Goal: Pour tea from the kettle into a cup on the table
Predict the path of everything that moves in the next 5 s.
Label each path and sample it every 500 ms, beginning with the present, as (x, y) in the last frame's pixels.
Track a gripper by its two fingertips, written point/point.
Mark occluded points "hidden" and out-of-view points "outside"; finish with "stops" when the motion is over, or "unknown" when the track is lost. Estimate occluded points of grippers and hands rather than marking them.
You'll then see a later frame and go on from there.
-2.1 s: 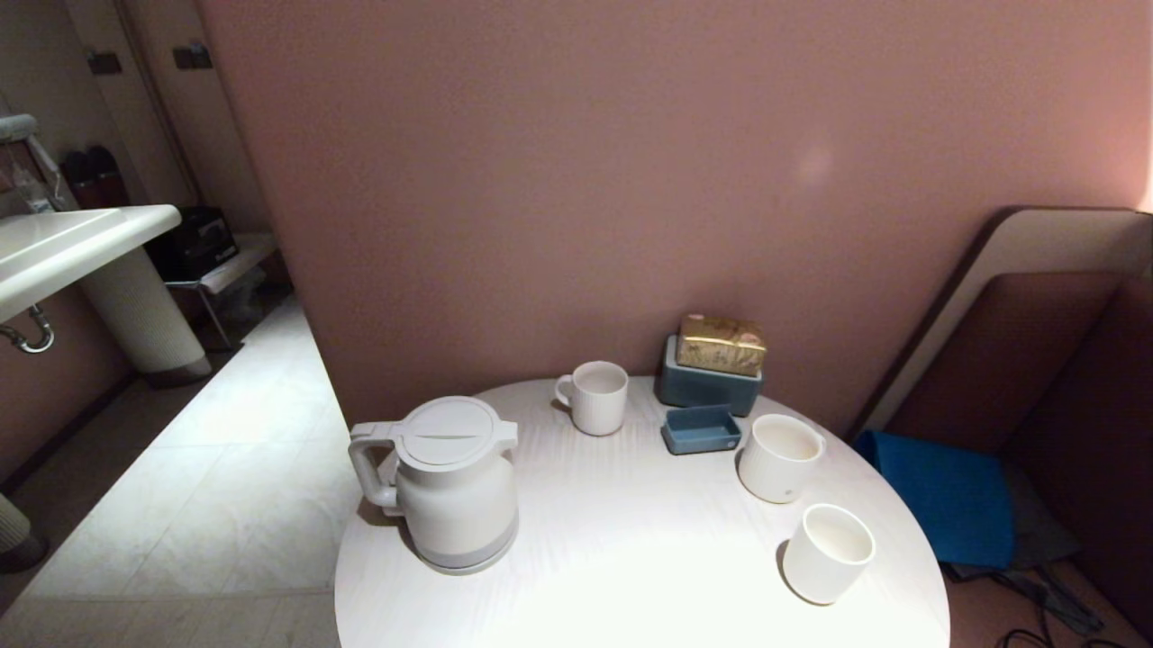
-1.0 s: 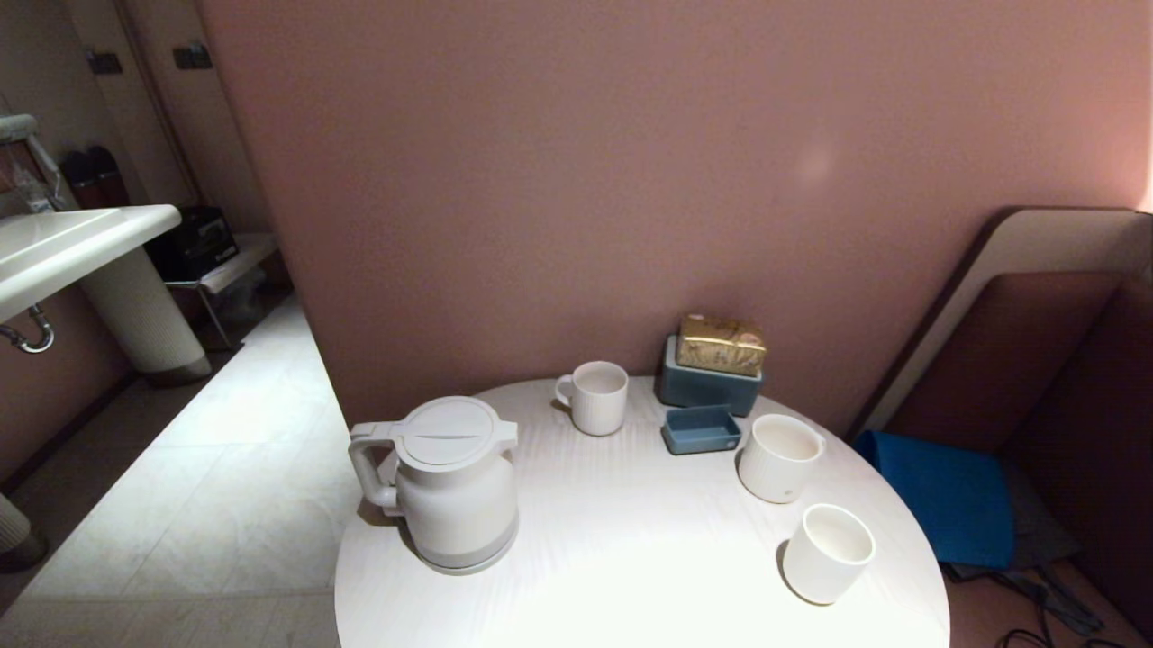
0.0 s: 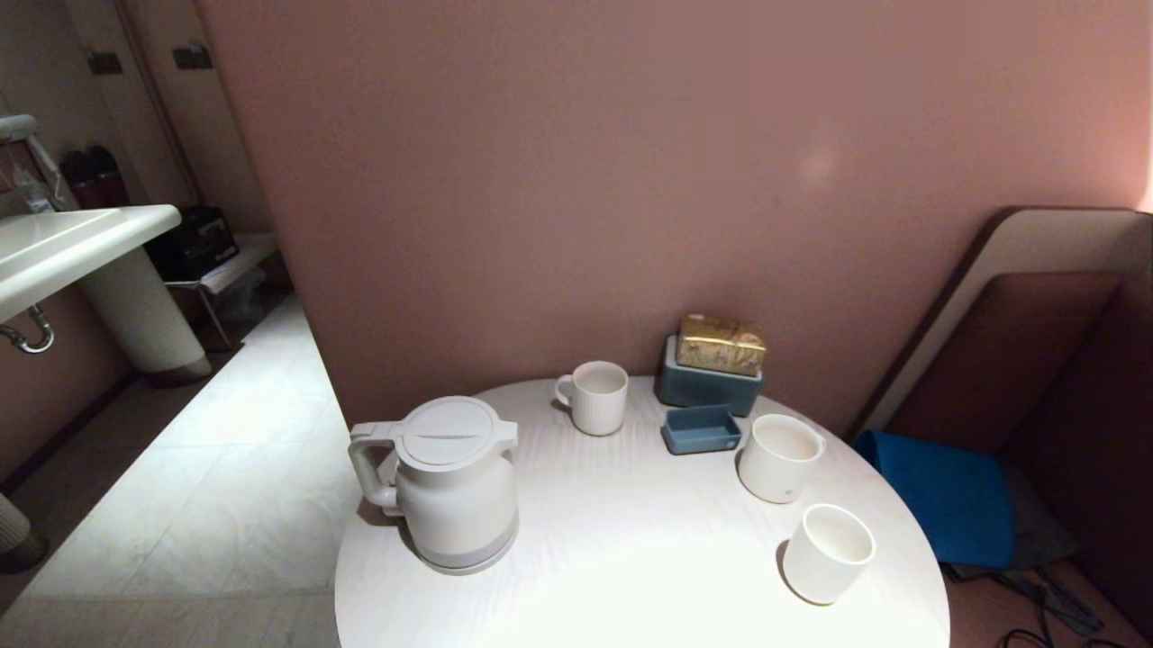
robot's left gripper: outside outside outside outside outside outside outside outside outside (234, 501)/(238, 502) (307, 520)/(310, 520)

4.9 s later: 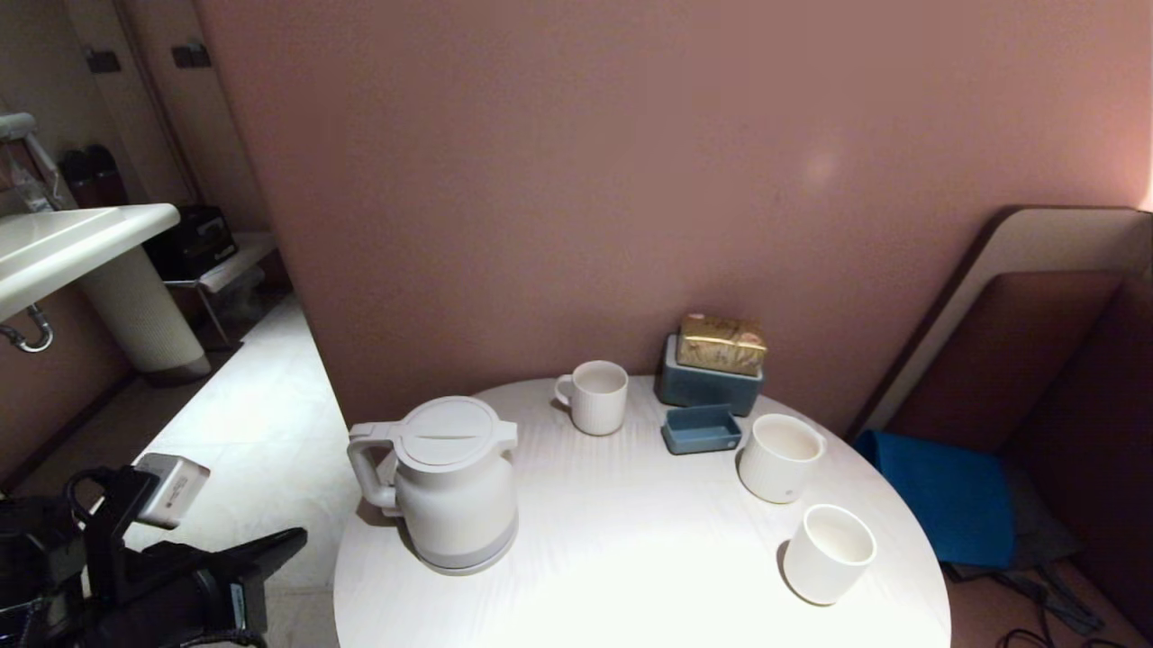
robot's left gripper: (300, 523)/(303, 524) (323, 508)/(329, 509) (314, 496)/(364, 502) (310, 490)/(377, 496) (308, 464)/(381, 468) (307, 446)/(383, 446) (321, 445)/(395, 447) (320, 452)/(395, 454) (324, 445)/(398, 446) stops

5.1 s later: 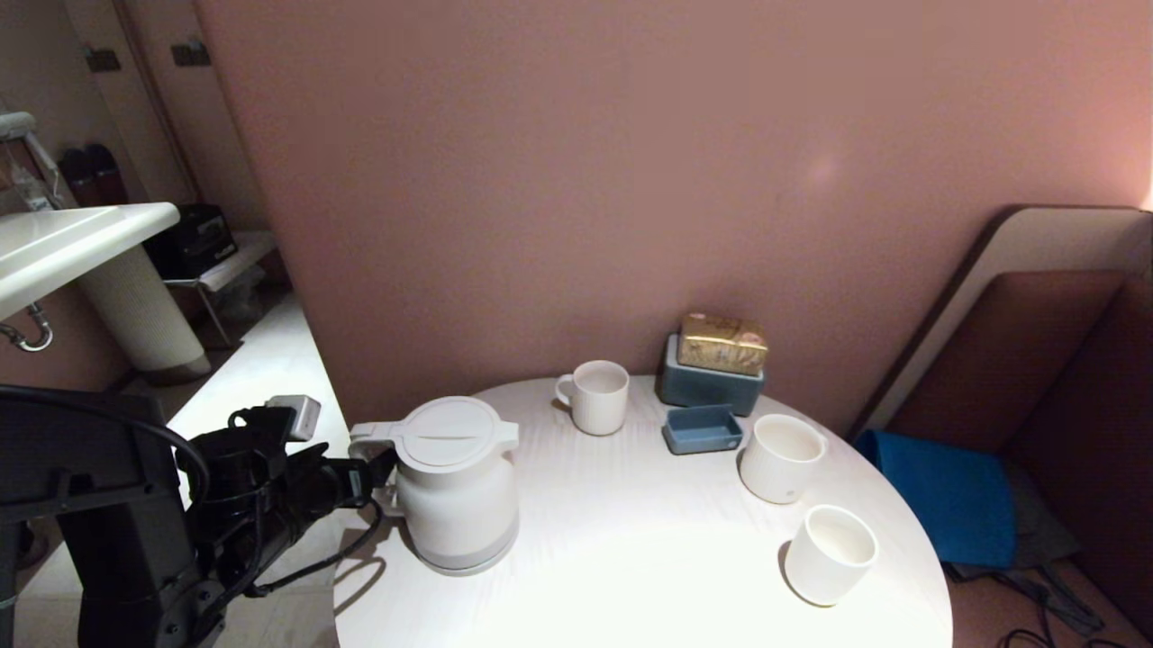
robot's left gripper: (330, 439)/(403, 441) (343, 430)/(392, 431) (360, 435)/(372, 435) (359, 440)/(371, 441) (359, 442)/(371, 443) (359, 440)/(371, 441) (359, 442)/(371, 442) (363, 446)/(375, 446) stops
robot's right gripper: outside outside outside outside outside outside (1106, 622)/(1109, 622) (1035, 618)/(1037, 617) (988, 565)/(990, 565) (949, 558)/(950, 558) (892, 557)/(894, 557)

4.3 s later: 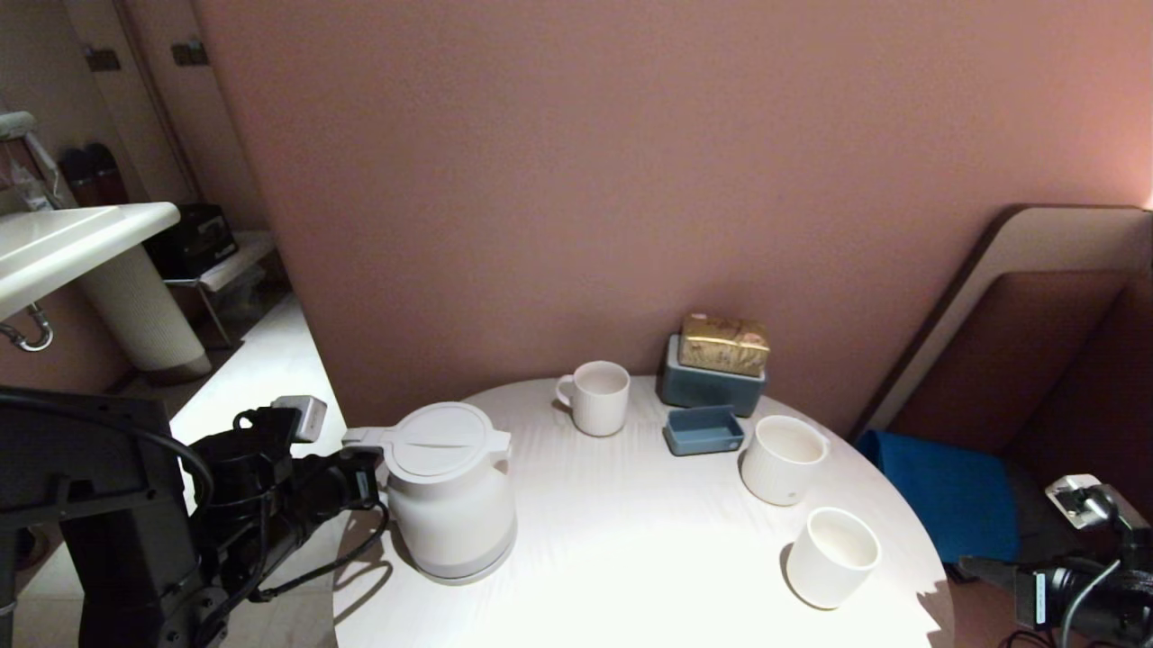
white mug: (829, 554) (829, 554) (829, 554) (829, 554) (829, 554) (827, 554) (820, 554) (804, 552) (789, 550) (776, 548) (765, 547)
robot's right gripper: (966, 556)/(968, 556) (906, 560)/(907, 560) (893, 550)/(894, 550) (885, 552)/(887, 552) (870, 574)/(872, 574) (861, 570)/(863, 570) (850, 568)/(851, 567) (831, 567)/(833, 567) (816, 561)/(817, 561) (800, 558)/(802, 558) (791, 559)/(793, 558)

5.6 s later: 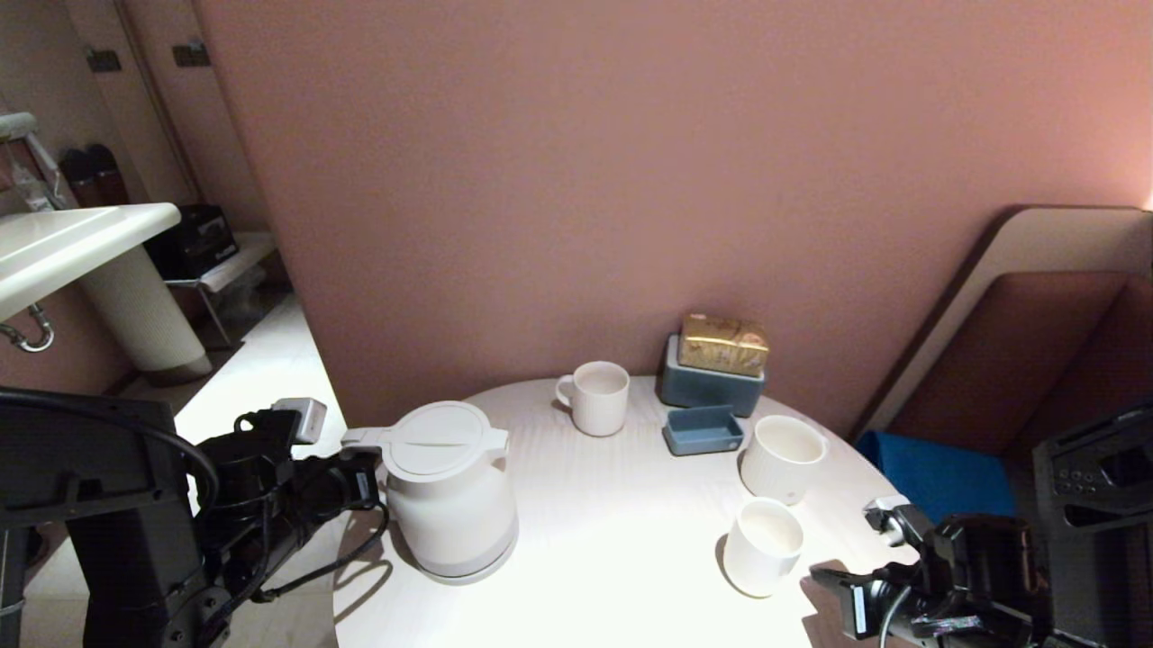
white electric kettle: (445, 488) (445, 488) (445, 488) (444, 488) (444, 488) (445, 489) (446, 489) (453, 491) (460, 473) (477, 442) (507, 412)
robot's left gripper: (372, 456)/(384, 456) (372, 459)/(384, 460) (372, 463)/(384, 463) (372, 469)/(384, 469) (372, 472)/(384, 472) (372, 469)/(384, 469) (372, 467)/(384, 468) (382, 451)/(394, 451) (387, 415)/(399, 415) (401, 379)/(413, 379) (427, 328)/(440, 329)
robot's right gripper: (817, 566)/(819, 565) (857, 547)/(859, 547) (931, 455)/(933, 454) outside outside outside outside stops

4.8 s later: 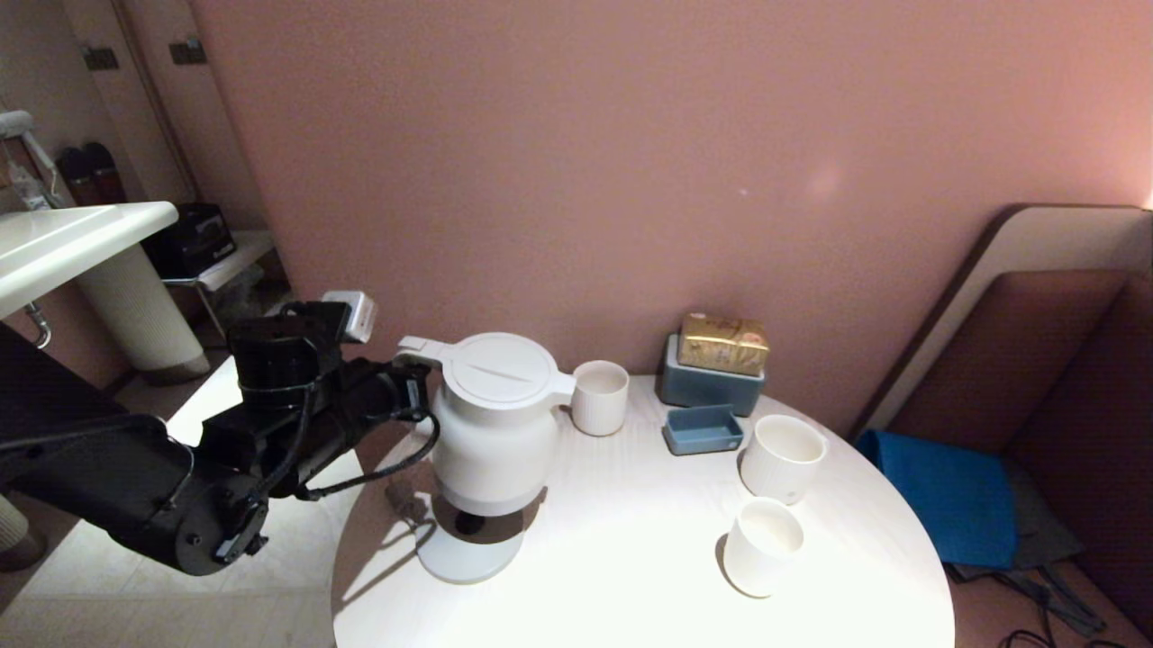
white electric kettle: (492, 421) (529, 398) (571, 390) (619, 420) (642, 440) (660, 457) (668, 467) stops
robot's left gripper: (414, 348)/(427, 349) (447, 307)/(461, 309) (500, 294)/(514, 298) (549, 316)/(563, 321) (581, 338)/(595, 343) (591, 352)/(604, 357) (599, 360)/(612, 365) (621, 372)/(634, 378) (619, 374)/(631, 380) (622, 366)/(635, 373) (628, 361)/(640, 369)

